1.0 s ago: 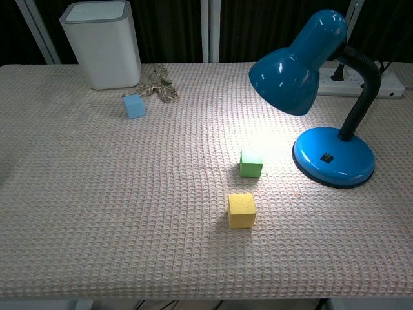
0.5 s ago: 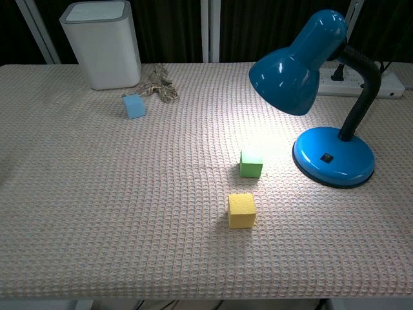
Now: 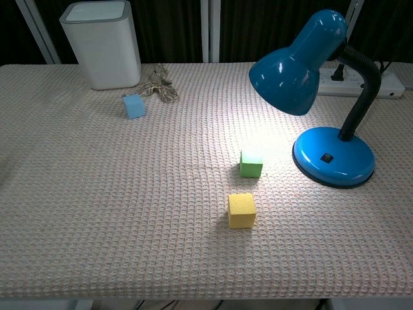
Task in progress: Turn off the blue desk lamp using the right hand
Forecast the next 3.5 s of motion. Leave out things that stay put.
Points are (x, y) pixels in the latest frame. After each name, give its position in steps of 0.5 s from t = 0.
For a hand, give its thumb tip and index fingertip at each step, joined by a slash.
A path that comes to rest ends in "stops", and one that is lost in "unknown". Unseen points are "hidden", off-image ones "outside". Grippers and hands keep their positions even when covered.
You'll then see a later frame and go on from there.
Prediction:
right robot hand: outside outside (408, 203)/(372, 139) (398, 210)/(344, 146) (389, 212)/(336, 151) (382, 214)/(330, 156) (383, 220)/(325, 158) (397, 209)/(344, 145)

